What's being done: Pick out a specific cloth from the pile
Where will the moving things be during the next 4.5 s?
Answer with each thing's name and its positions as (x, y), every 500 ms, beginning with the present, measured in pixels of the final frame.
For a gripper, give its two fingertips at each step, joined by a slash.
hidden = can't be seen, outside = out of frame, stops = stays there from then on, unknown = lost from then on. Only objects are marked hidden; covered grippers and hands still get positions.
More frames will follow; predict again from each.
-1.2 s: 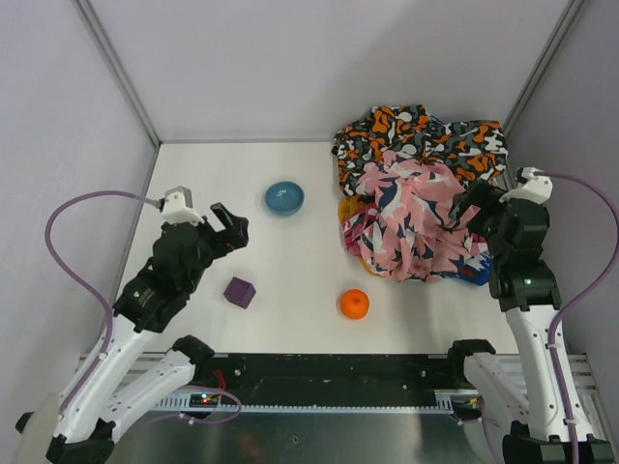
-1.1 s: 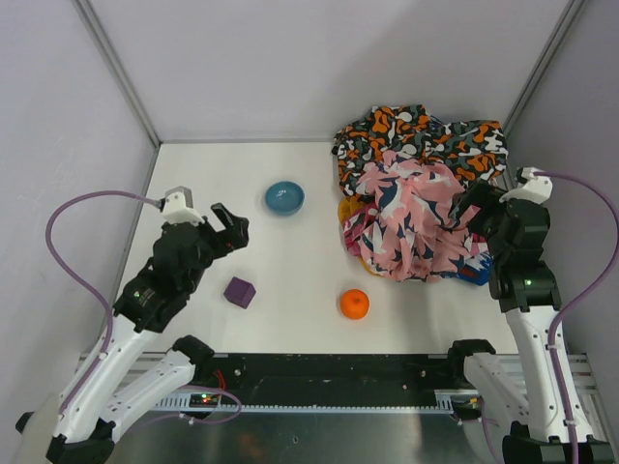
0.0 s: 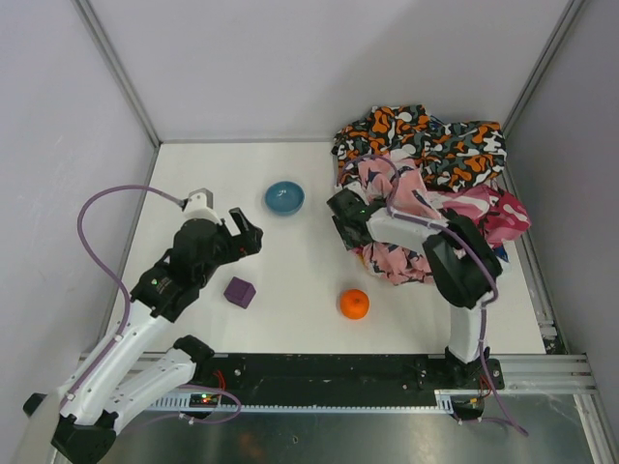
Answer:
yellow cloth: (383, 230) (383, 230) (384, 230) (386, 231) (389, 232) (384, 206) (342, 146) (249, 143) (217, 210) (215, 203)
pink and navy patterned cloth: (410, 218) (427, 213) (460, 206) (479, 200) (476, 200) (470, 200) (466, 199) stops
magenta camouflage cloth: (486, 213) (481, 204) (468, 184) (458, 173) (451, 177) (442, 182) (435, 184) stops
blue patterned cloth: (478, 254) (478, 254) (480, 254) (481, 253) (486, 254) (493, 256) stops
left gripper: (234, 210)/(259, 233) (253, 201)/(275, 227) (290, 185)/(305, 215) (342, 180)/(350, 212) (388, 193)/(390, 216) (377, 181)/(377, 191) (331, 136)/(334, 145) (242, 134)/(248, 140) (213, 165)/(229, 171) (179, 152)/(210, 178)
right gripper: (346, 246)/(360, 244) (377, 217)/(388, 221) (429, 192)/(439, 199) (459, 178)/(469, 186) (450, 175)/(461, 189) (447, 164)/(461, 187) (456, 168)/(476, 188) (451, 192)/(471, 212) (452, 198)/(471, 217) (456, 201)/(475, 218)

